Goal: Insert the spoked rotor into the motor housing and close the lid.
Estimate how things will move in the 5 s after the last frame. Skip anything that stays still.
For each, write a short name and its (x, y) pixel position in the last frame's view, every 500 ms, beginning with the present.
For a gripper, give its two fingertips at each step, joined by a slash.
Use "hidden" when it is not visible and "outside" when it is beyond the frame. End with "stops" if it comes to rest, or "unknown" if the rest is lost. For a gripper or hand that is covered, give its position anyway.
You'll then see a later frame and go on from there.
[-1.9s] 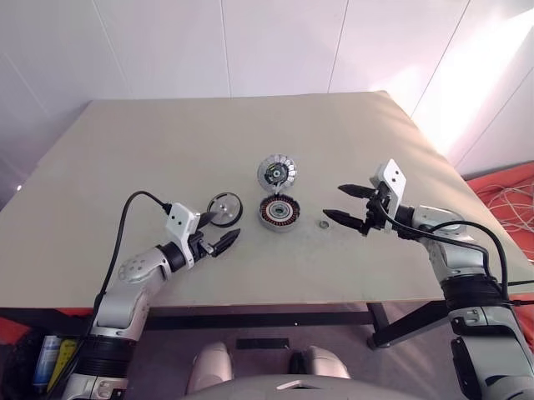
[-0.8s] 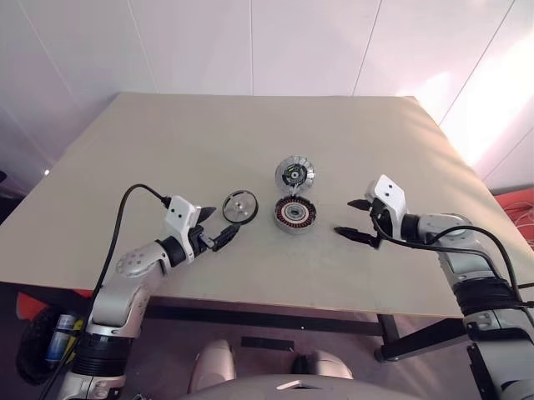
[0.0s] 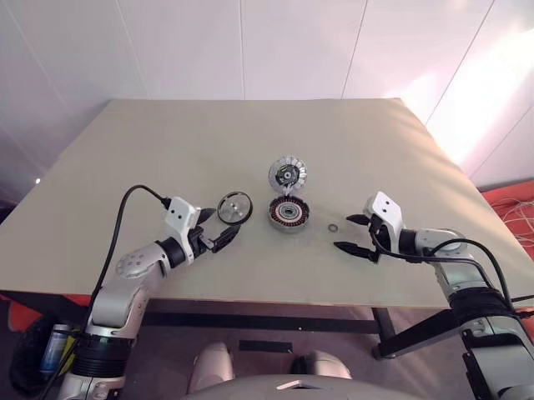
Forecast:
small metal bearing ring: (333, 227) (332, 227) (337, 228) (336, 228) (335, 228) (335, 228) (321, 222) (296, 212) (285, 208) stops
right gripper: (345, 217)/(333, 243) (333, 212)/(321, 237) (334, 214)/(322, 238) (332, 222)/(328, 233) (335, 216)/(327, 231) (337, 217)/(328, 234) (323, 214)/(317, 225) (299, 206)/(295, 215) (285, 201)/(281, 210) stops

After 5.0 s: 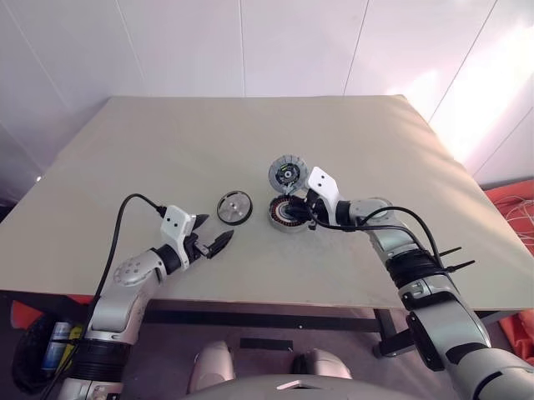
left gripper: (209, 215)/(234, 230) (209, 214)/(234, 229) (209, 213)/(234, 228) (208, 214)/(233, 229) (208, 216)/(233, 230) (208, 215)/(232, 230) (208, 215)/(232, 230) (208, 215)/(232, 230) (208, 215)/(232, 230) (207, 216)/(232, 231) (194, 210)/(220, 222)
right gripper: (288, 203)/(285, 211) (287, 201)/(283, 210) (287, 198)/(282, 209) (286, 196)/(284, 202) (286, 192)/(284, 196) (289, 197)/(289, 201) (290, 191)/(289, 195) (285, 198)/(284, 201) (287, 198)/(286, 201) (282, 195)/(281, 198) (289, 198)/(288, 201)

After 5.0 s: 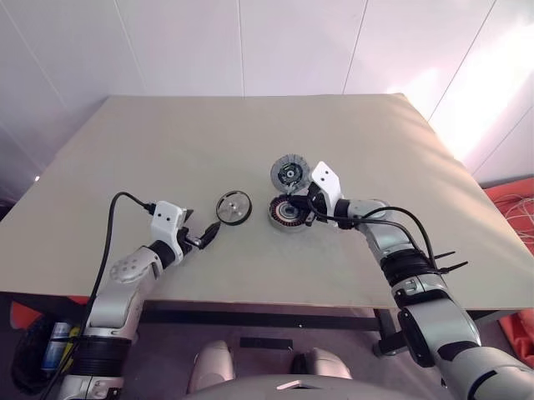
spoked rotor: (234, 208) (234, 208) (234, 208) (234, 208) (236, 207) (249, 205) (250, 203) (249, 201) (249, 200) (245, 209) (247, 210)
left gripper: (194, 210)/(220, 222) (193, 212)/(209, 214) (197, 212)/(207, 209) (209, 208)/(215, 205) (224, 205)/(228, 200) (249, 204)/(256, 199) (248, 202)/(255, 195) (244, 200)/(249, 193) (239, 204)/(244, 197) (238, 200)/(243, 193) (230, 207)/(235, 201)
right gripper: (289, 198)/(288, 201) (289, 189)/(288, 192) (290, 184)/(289, 187) (291, 183)/(290, 186) (291, 183)/(291, 186) (293, 184)/(292, 187) (294, 186)/(293, 188) (293, 186)/(292, 188) (294, 186)/(293, 188) (303, 183)/(302, 186) (305, 182)/(305, 184)

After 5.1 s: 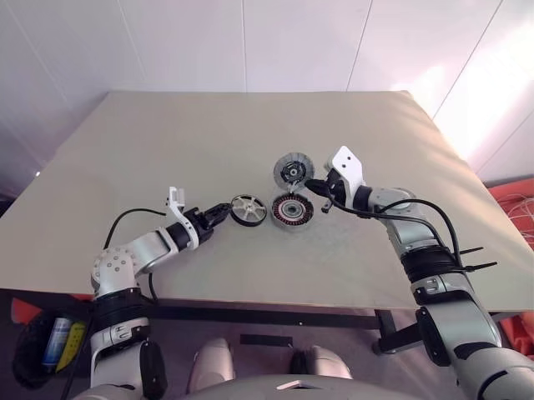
spoked rotor: (248, 210) (249, 210) (250, 211) (250, 208) (251, 197) (270, 192) (295, 202) (305, 207) (303, 208) stops
left gripper: (227, 210)/(232, 204) (229, 209)/(234, 203) (235, 211)/(240, 206) (238, 207)/(242, 202) (238, 199)/(242, 192) (255, 195)/(258, 186) (280, 203)/(284, 194) (291, 205)/(296, 196) (290, 204)/(296, 194) (277, 204)/(284, 195) (253, 203)/(257, 194)
right gripper: (305, 182)/(305, 184) (303, 182)/(302, 184) (303, 182)/(302, 184) (303, 182)/(302, 184) (306, 182)/(305, 185) (325, 191)/(325, 194) (345, 201)/(344, 204) (345, 200)/(345, 202) (344, 196)/(344, 199) (331, 193)/(331, 196) (305, 190)/(304, 193)

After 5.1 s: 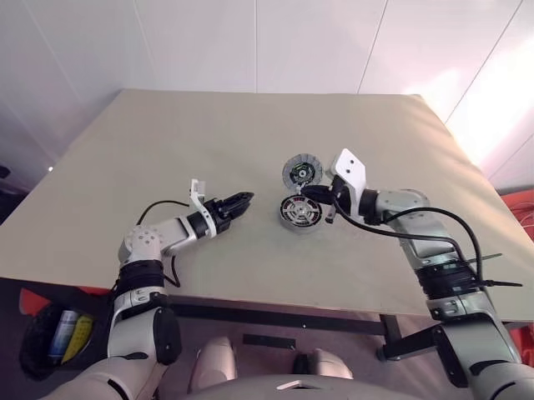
spoked rotor: (300, 211) (298, 210) (299, 211) (298, 211) (296, 211) (295, 210) (294, 208) stops
round motor housing: (300, 214) (298, 213) (299, 213) (298, 213) (296, 213) (295, 213) (294, 212) stops
motor lid with circuit board: (302, 173) (300, 173) (300, 173) (300, 173) (298, 173) (296, 172) (295, 170) (294, 170) (291, 169) stops
left gripper: (249, 202)/(254, 194) (242, 202)/(246, 197) (242, 201)/(246, 196) (239, 201)/(243, 196) (237, 200)/(240, 196) (238, 197)/(245, 196) (238, 196)/(250, 200) (236, 199)/(249, 203) stops
right gripper: (301, 189)/(300, 193) (291, 206)/(290, 209) (292, 189)/(291, 192) (293, 197)/(292, 200) (296, 196)/(295, 199) (300, 185)/(308, 200) (299, 197)/(321, 229) (302, 207)/(326, 239) (302, 203)/(327, 234) (298, 203)/(327, 226) (300, 209)/(329, 230)

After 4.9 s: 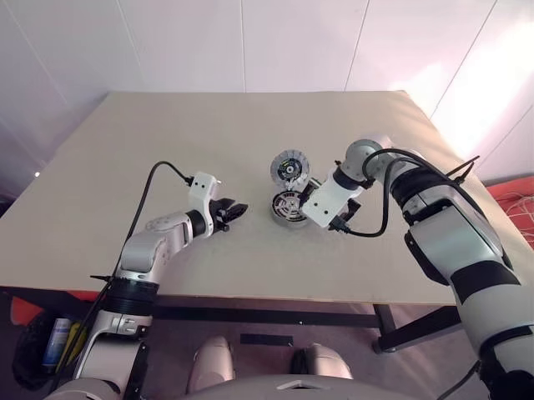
right gripper: (299, 209)/(328, 230) (304, 208)/(332, 232) (304, 208)/(332, 232) (298, 208)/(325, 232) (295, 208)/(322, 232) (295, 208)/(321, 232) (294, 208)/(320, 232) (292, 207)/(319, 230) (295, 207)/(321, 230) (297, 207)/(316, 224) (298, 208)/(310, 220)

